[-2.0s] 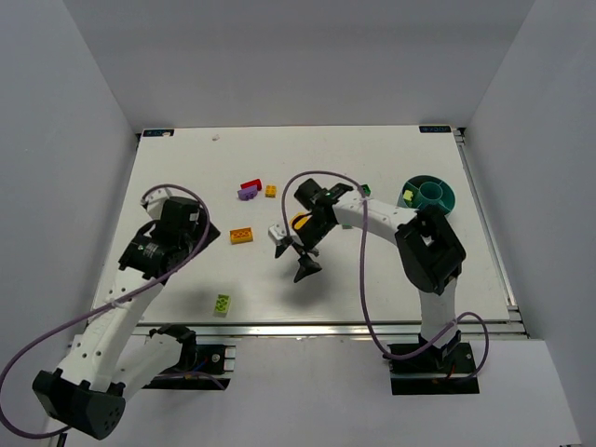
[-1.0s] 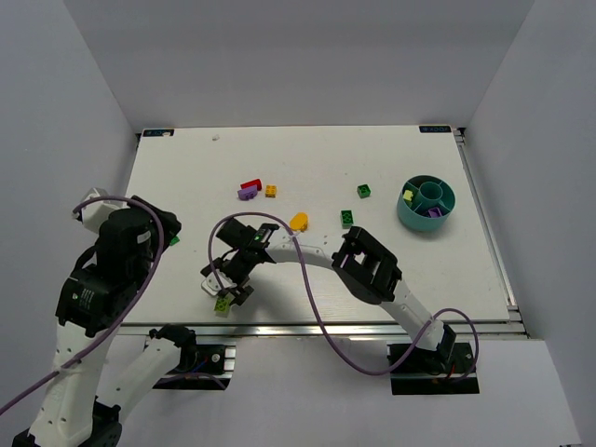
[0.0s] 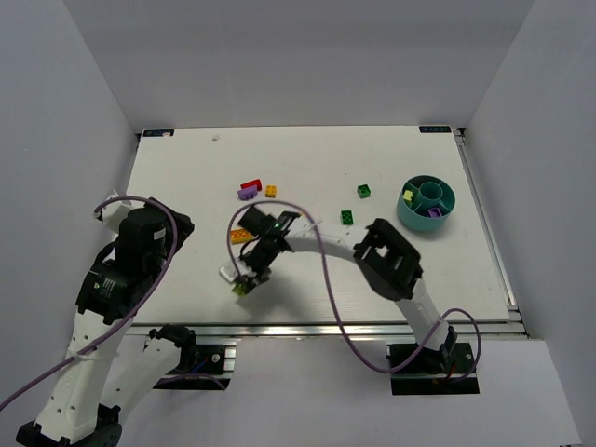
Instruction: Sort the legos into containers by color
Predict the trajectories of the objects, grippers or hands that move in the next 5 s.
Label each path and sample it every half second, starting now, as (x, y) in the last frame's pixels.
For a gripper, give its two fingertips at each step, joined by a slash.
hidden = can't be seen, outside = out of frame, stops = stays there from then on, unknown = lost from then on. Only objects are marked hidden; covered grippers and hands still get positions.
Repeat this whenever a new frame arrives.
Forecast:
lime green rectangular brick: (241, 288) hidden hidden (411, 197) (412, 199) (413, 200) (413, 200) (412, 199) (412, 197) hidden hidden
robot's left gripper: (167, 237)/(186, 216) (200, 216)/(219, 199) (210, 206)/(227, 189) (211, 209)/(228, 192) (212, 209)/(228, 193) (211, 209)/(228, 192) (210, 210)/(227, 194) (212, 204)/(212, 204) (201, 226)/(217, 210) (200, 230)/(216, 214) (198, 232)/(214, 215)
robot's right gripper: (244, 292)/(236, 283) (335, 196)/(336, 185) (382, 200)/(390, 192) (399, 196)/(410, 190) (410, 192)/(421, 187) (407, 194)/(418, 189) (403, 195)/(422, 185) (372, 190)/(391, 169) (330, 214)/(346, 200) (332, 214)/(356, 209) (337, 217)/(352, 214)

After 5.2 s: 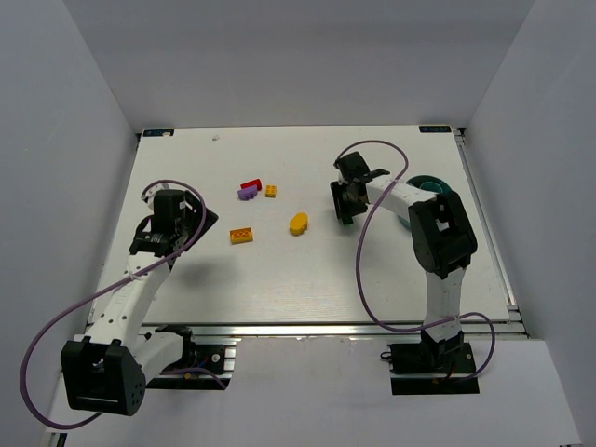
dark green rectangular brick: (346, 219) (369, 183) (435, 174) (447, 191) (446, 195) (446, 198) (445, 200) (445, 200) (445, 200) (445, 200) hidden
flat green lego plate: hidden hidden hidden hidden hidden hidden (170, 236) (172, 233) (173, 231) (174, 231) (216, 212)
purple oval lego piece: hidden hidden hidden hidden hidden hidden (167, 230) (169, 226) (171, 223) (172, 223) (212, 205)
robot's left gripper: (197, 232)/(214, 215) (199, 231)/(215, 214) (201, 227)/(218, 211) (200, 227)/(216, 211) (195, 227)/(212, 210) (153, 230)/(167, 218) (144, 237)/(163, 225) (145, 230)/(163, 220) (154, 223)/(172, 212) (165, 225)/(177, 219) (190, 202)/(197, 197)
robot's right gripper: (339, 217)/(350, 215) (363, 177)/(371, 172) (445, 171)/(455, 170) (445, 181)/(455, 182) (440, 184)/(459, 186) (439, 155)/(457, 146) (414, 159)/(420, 153) (391, 169)/(397, 163) (389, 174)/(395, 167) (387, 176)/(394, 169) (365, 189)/(374, 177)

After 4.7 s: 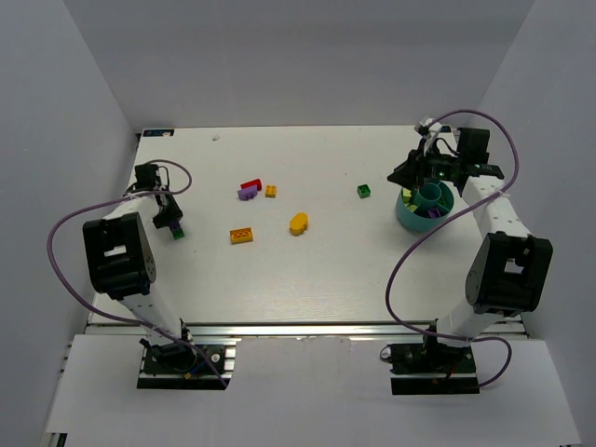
flat green lego plate: (176, 230) (254, 194) (295, 181) (302, 180) (303, 179) (318, 183) (370, 194) hidden (438, 188) (440, 193) (442, 198)
purple oval lego piece: (174, 223) (248, 187) (288, 173) (295, 172) (295, 172) (295, 175) (284, 176) (279, 183) (278, 187) stops
robot's left gripper: (168, 223)/(177, 219) (231, 182)/(236, 177) (292, 171)/(292, 169) (297, 172)/(296, 170) (297, 172)/(296, 170) (290, 169)/(291, 168) (279, 173)/(283, 171) (278, 183)/(281, 182) (278, 186)/(281, 185) stops
robot's right gripper: (387, 177)/(394, 170) (338, 195)/(348, 184) (307, 176)/(309, 176) (302, 182)/(302, 181) (298, 188)/(299, 187) (315, 188)/(318, 185) (372, 207)/(377, 197) (407, 197)/(414, 189) (428, 185)/(437, 180) (435, 188)/(445, 184) (443, 205)/(452, 200)

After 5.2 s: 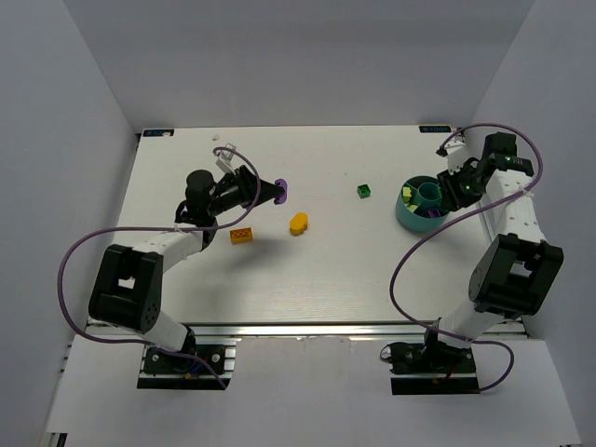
flat green lego plate: (442, 198) (444, 199) (444, 199) (454, 189) (453, 183) (447, 190) (445, 193) stops
purple oval lego piece: (280, 191) (281, 190) (282, 191) (282, 190) (282, 190) (285, 191) (309, 190) (342, 190) (376, 189) (393, 198) (405, 204)
robot's left gripper: (280, 190)/(284, 189) (280, 189)/(284, 188) (281, 190)/(285, 189) (281, 189)/(285, 188) (281, 189)/(285, 188) (283, 191)/(287, 190) (297, 191)/(301, 190) (336, 185)/(340, 186) (380, 186)/(383, 190) (412, 194)/(416, 200) (403, 199)/(409, 205)
robot's right gripper: (443, 207)/(452, 202) (449, 212)/(458, 207) (450, 210)/(459, 205) (456, 197)/(465, 194) (449, 194)/(458, 193) (440, 195)/(460, 193) (443, 177)/(466, 163) (402, 179)/(402, 179) (434, 154)/(448, 148) (424, 172)/(443, 168) (410, 185)/(426, 186)

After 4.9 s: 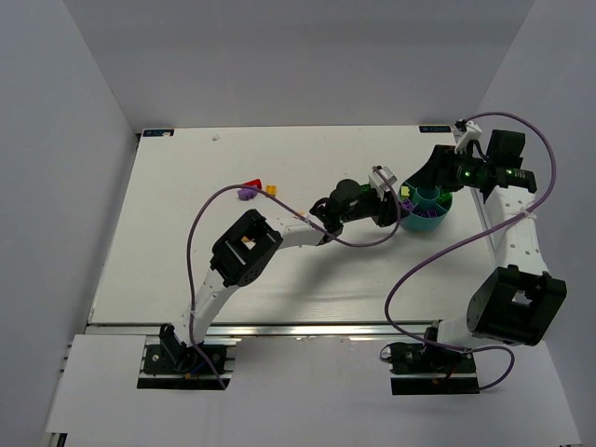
purple oval lego piece: (405, 208) (405, 195) (405, 193) (408, 195) (412, 196) (424, 204) (429, 206) (428, 206) stops
robot's left gripper: (403, 205)/(409, 212) (406, 191)/(411, 198) (404, 192)/(410, 199) (401, 193)/(407, 200) (394, 188)/(406, 201) (322, 183)/(338, 190) (284, 188)/(303, 193) (274, 192)/(293, 195) (268, 191)/(288, 194) (239, 186)/(239, 186) (218, 204)/(237, 193)
robot's right gripper: (409, 179)/(426, 179) (408, 193)/(421, 194) (403, 193)/(410, 194) (400, 192)/(405, 193) (411, 191)/(416, 192) (427, 204)/(433, 205) (433, 196)/(439, 198) (431, 199)/(437, 200) (425, 201)/(441, 205) (426, 192)/(452, 186) (381, 200)/(388, 191)

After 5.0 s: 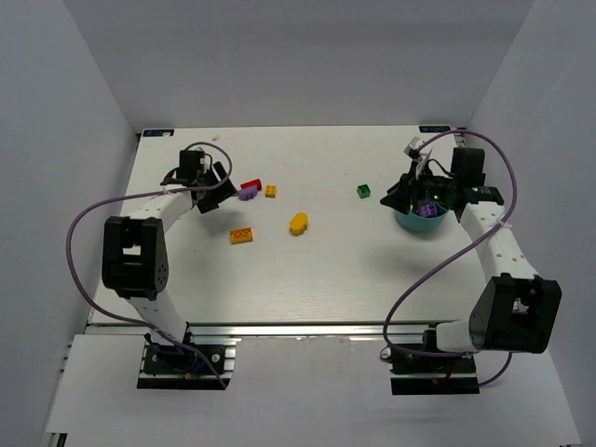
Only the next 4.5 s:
joined red and purple bricks: (250, 190) (250, 190) (250, 190) (252, 189) hidden hidden (295, 194) (292, 195) (292, 201) (290, 205)
robot's left gripper: (218, 204)/(237, 193) (233, 185)/(252, 190) (247, 182)/(262, 199) (248, 177)/(262, 194) (245, 182)/(255, 192) (255, 168)/(266, 178) (288, 190)/(298, 202) (288, 188)/(299, 200) (287, 193)/(298, 205) (278, 186)/(300, 206)
robot's right gripper: (381, 200)/(388, 191) (375, 202)/(383, 192) (374, 200)/(383, 189) (374, 197)/(383, 187) (374, 197)/(383, 187) (344, 191)/(357, 183) (300, 178)/(312, 184) (286, 190)/(297, 198) (288, 191)/(294, 196) (290, 190)/(296, 192)

